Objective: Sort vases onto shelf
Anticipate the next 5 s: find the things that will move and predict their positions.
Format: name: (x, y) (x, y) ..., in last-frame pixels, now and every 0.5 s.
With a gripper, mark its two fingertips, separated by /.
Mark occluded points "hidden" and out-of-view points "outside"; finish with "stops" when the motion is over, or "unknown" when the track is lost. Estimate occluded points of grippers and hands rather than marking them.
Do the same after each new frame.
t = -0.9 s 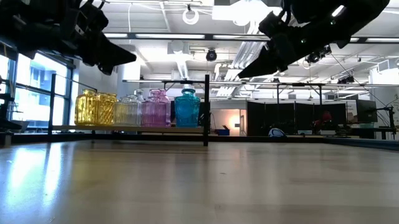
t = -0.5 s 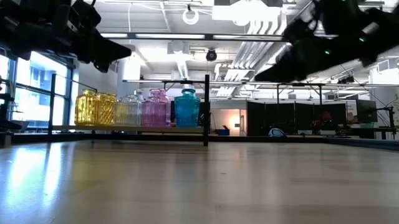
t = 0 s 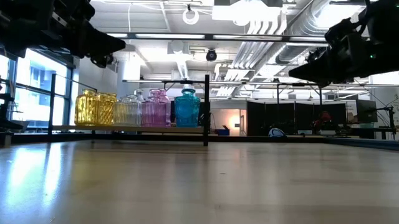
robot's left gripper: (125, 44)/(125, 44) (125, 40)/(125, 40) (116, 51)/(116, 51) (107, 56)/(107, 56) (108, 57)/(108, 57) (109, 60)/(109, 60) (110, 64)/(110, 64) (110, 68)/(110, 68) stops
robot's right gripper: (288, 72)/(288, 72) (298, 71)/(298, 71) (300, 76)/(300, 76) (303, 66)/(303, 66) (305, 61)/(305, 61) (306, 55)/(306, 55) (302, 72)/(302, 72) stops

